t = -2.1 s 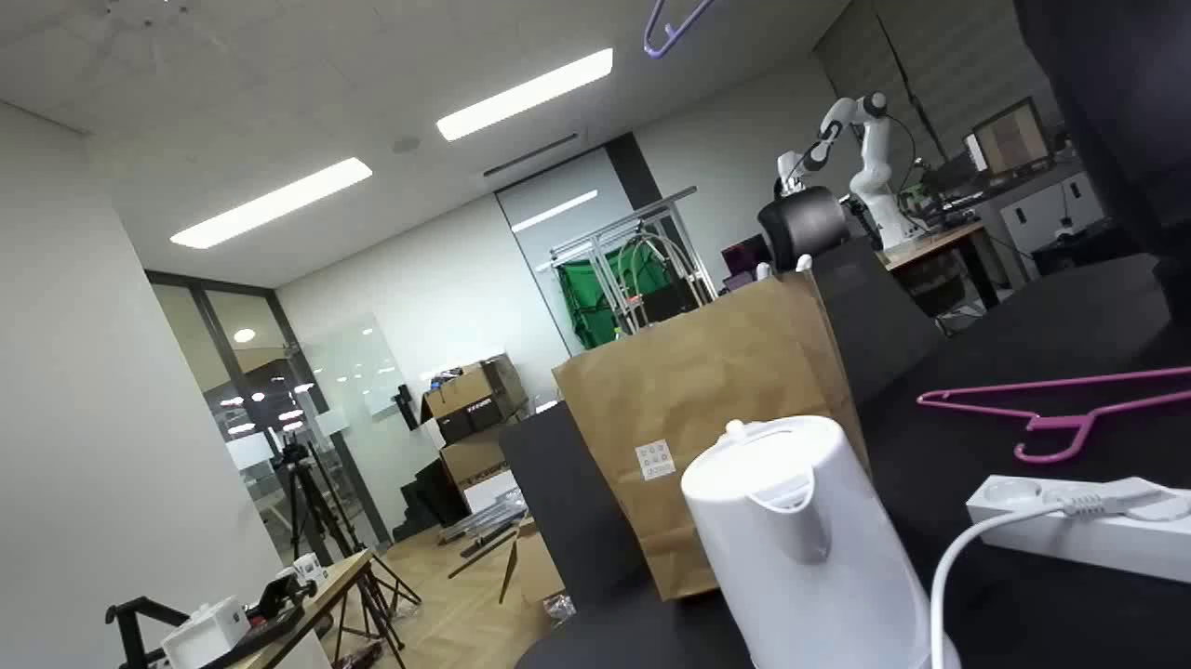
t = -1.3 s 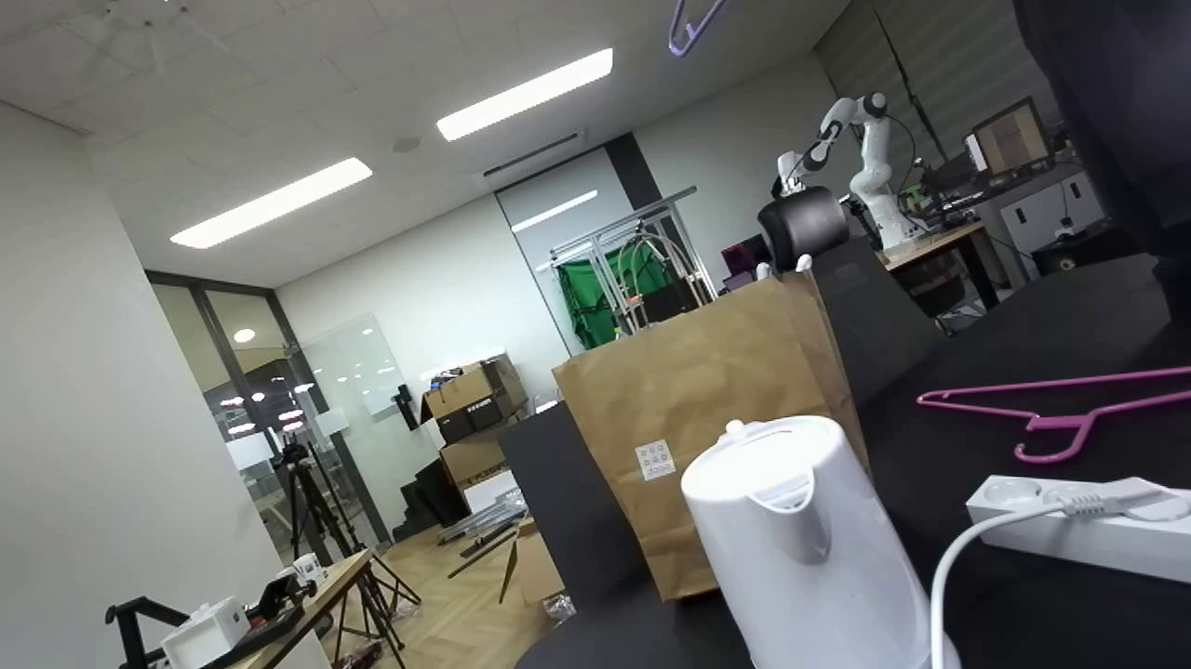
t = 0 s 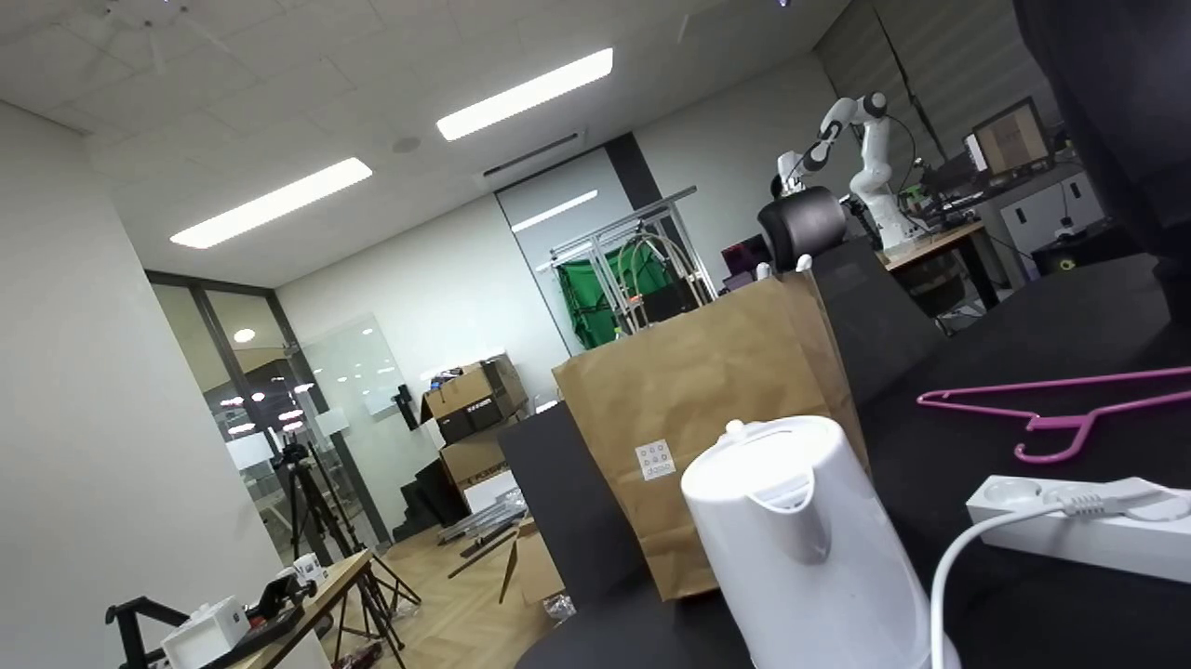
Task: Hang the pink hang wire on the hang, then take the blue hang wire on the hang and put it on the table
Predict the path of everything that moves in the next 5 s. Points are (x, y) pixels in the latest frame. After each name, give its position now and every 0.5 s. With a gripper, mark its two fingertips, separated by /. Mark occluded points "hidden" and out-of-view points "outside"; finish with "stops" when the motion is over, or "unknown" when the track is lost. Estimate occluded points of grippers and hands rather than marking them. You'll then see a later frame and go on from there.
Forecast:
blue-violet clothes hanger: (782, 2) (759, 8) (739, 13) (721, 17) (704, 20) (683, 22) (674, 22) (662, 22) (643, 19) (621, 15) (621, 16)

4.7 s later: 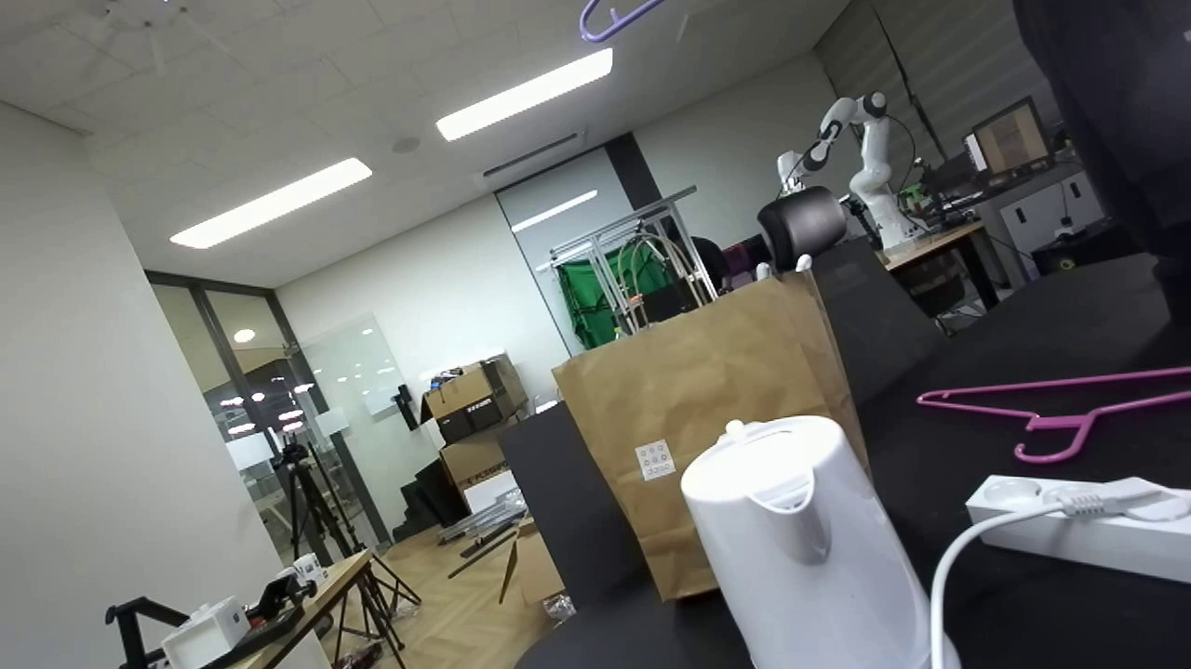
blue-violet clothes hanger: (620, 15) (622, 17) (633, 19) (648, 20) stops
robot gripper: outside outside (1098, 123)/(1172, 100) (1105, 245)/(1176, 224) (1123, 263)/(1182, 242) (1135, 276)/(1187, 257) (1172, 341)/(1189, 325) (1182, 374)/(1189, 361) (1187, 381)/(1189, 370) (1187, 378)/(1189, 371) (1184, 351)/(1189, 343)

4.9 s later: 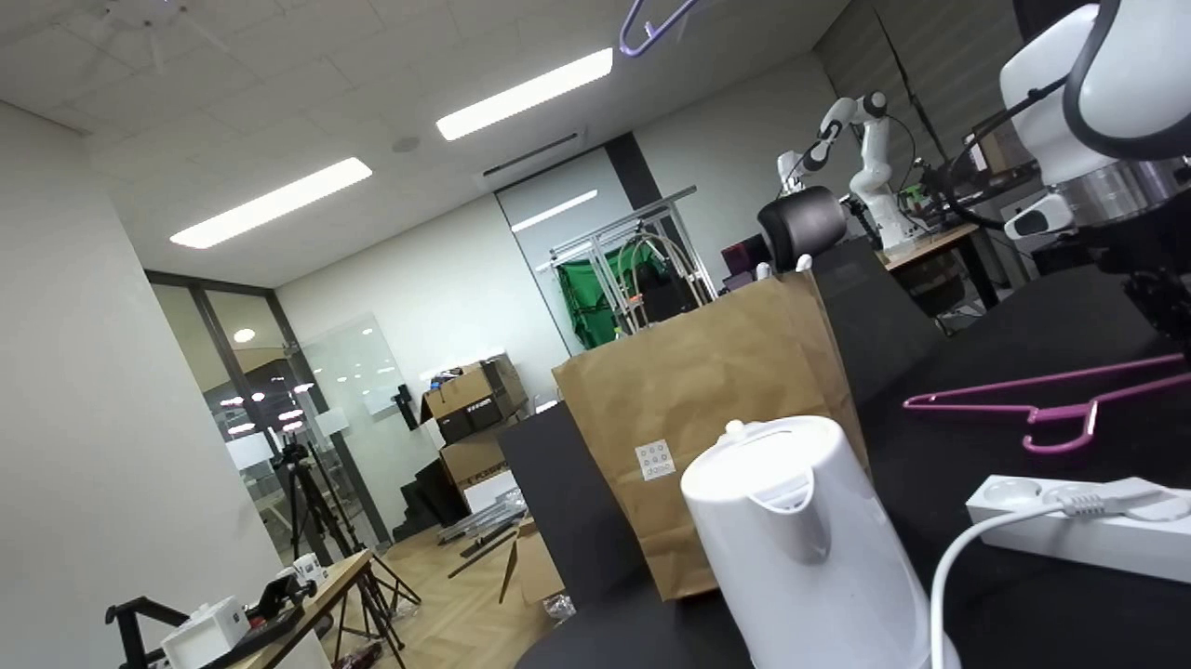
pink clothes hanger: (1063, 398) (1071, 301) (1085, 216) (1091, 191) (1098, 167) (1100, 166) (1126, 149) (1096, 83) (1061, 25) (991, 19) (926, 13)
robot gripper: (1185, 364)/(1189, 357) (1176, 269)/(1187, 258) (1167, 204)/(1182, 193) (1162, 190)/(1176, 178) (1158, 177)/(1171, 164) (1158, 177)/(1171, 164) outside outside (1172, 13)/(1185, 4) outside outside

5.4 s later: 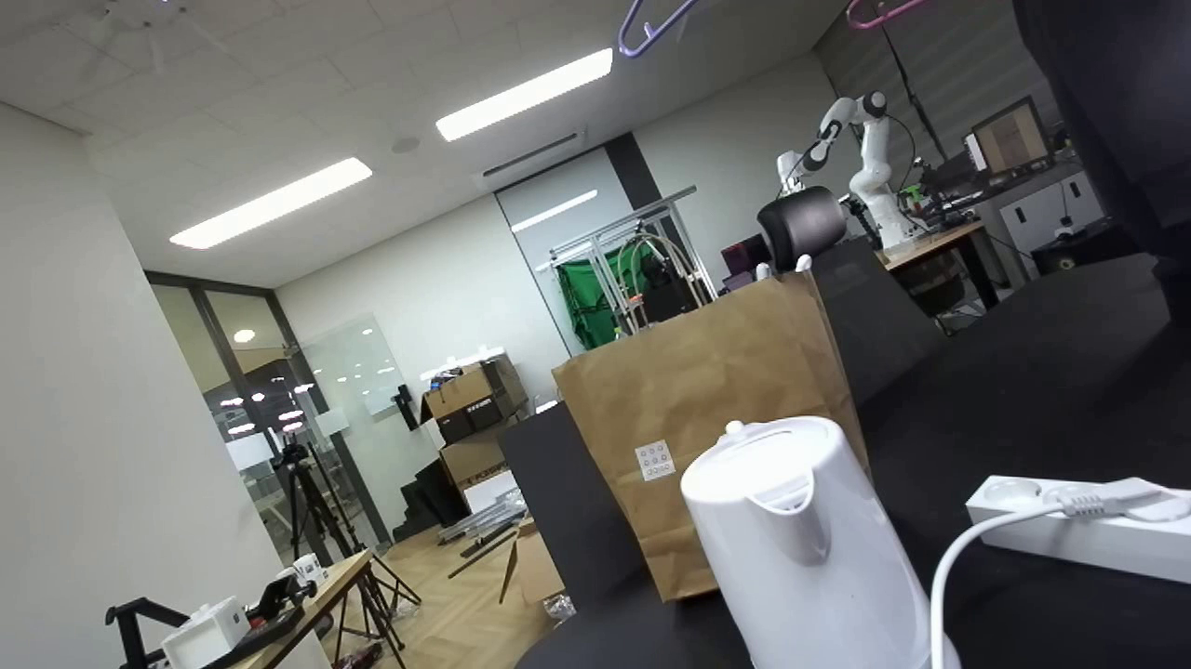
pink clothes hanger: (884, 9) (840, 6) (826, 4) hidden hidden hidden hidden (800, 2) (828, 7) stops

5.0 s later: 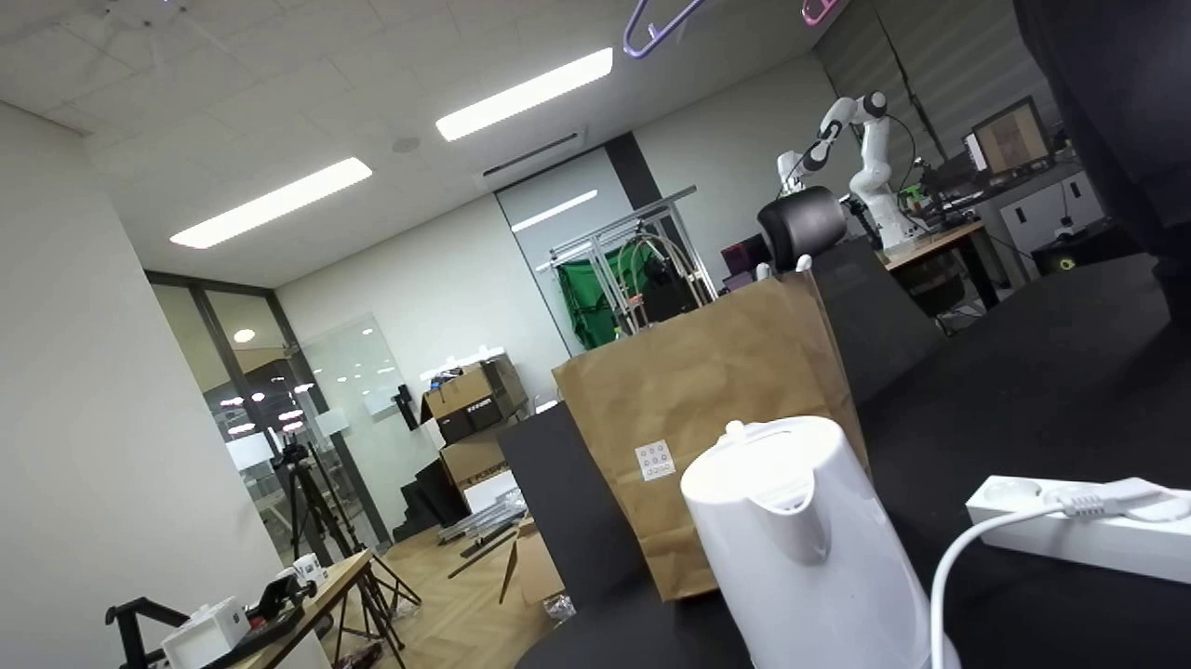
blue-violet clothes hanger: (661, 22) (662, 22) (662, 22) (663, 22) (654, 21) (629, 17) (625, 11) hidden hidden hidden hidden

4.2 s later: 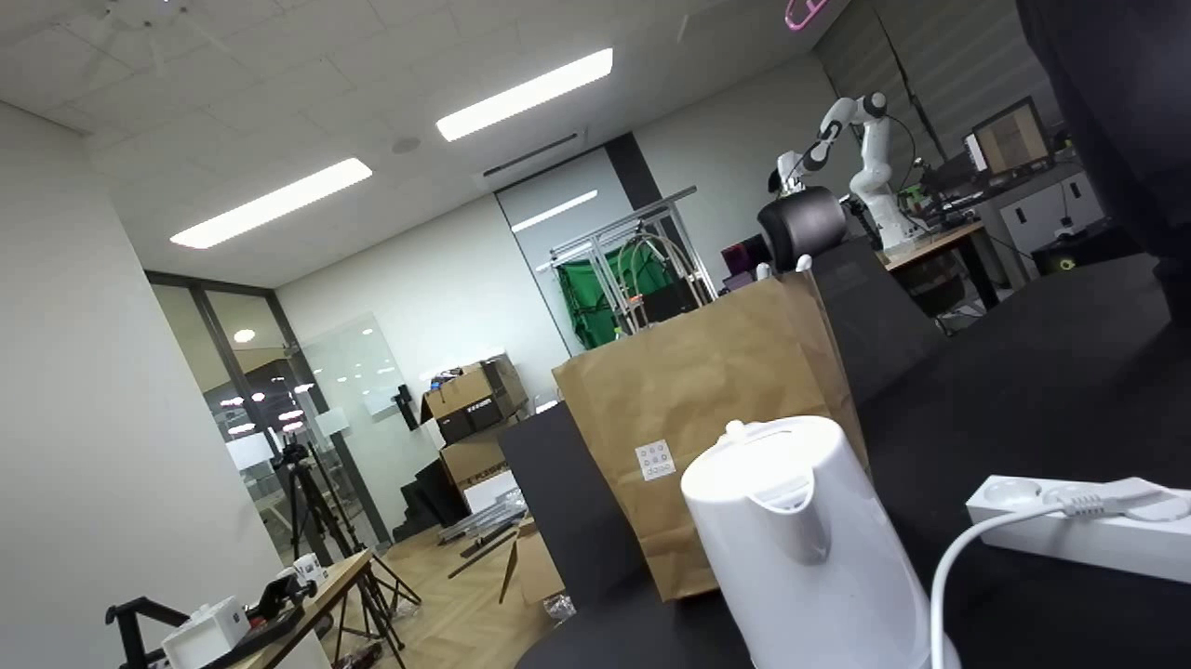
pink clothes hanger: (806, 9) (801, 9) (796, 9) (791, 9) (791, 9) (800, 11) (782, 11) (790, 11) (775, 9) (759, 7) (750, 7)

